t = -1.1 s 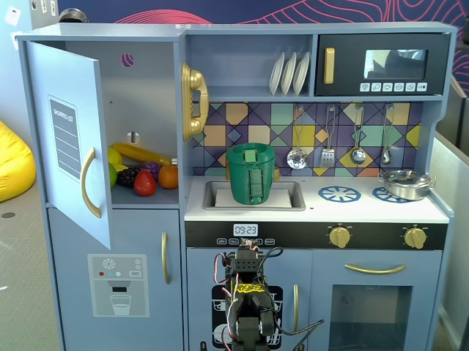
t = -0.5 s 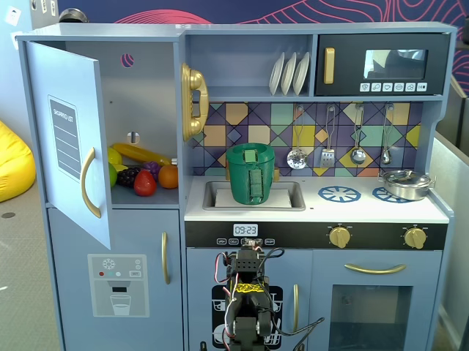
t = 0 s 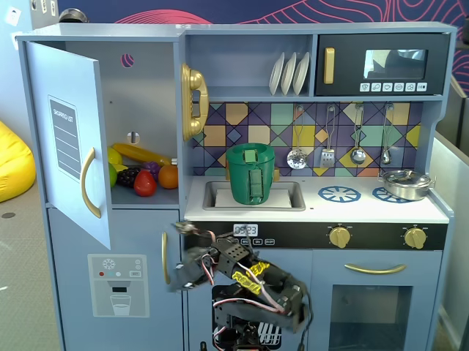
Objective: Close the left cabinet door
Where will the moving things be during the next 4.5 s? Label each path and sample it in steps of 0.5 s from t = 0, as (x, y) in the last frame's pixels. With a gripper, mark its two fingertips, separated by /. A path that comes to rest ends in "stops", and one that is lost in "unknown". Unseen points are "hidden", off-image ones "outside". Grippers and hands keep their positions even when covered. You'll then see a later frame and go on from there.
blue cabinet door with shopping list: (72, 140) (72, 140) (72, 140) (72, 140) (84, 136) (101, 128) (106, 124) stops
black robot gripper: (167, 290)/(172, 285) (100, 278)/(104, 271) (56, 269)/(60, 260) (38, 254)/(43, 245) (61, 234)/(66, 226) (114, 203)/(121, 195) (155, 212)/(163, 205) (213, 252)/(220, 249) (245, 274)/(251, 274) (245, 278)/(251, 278)

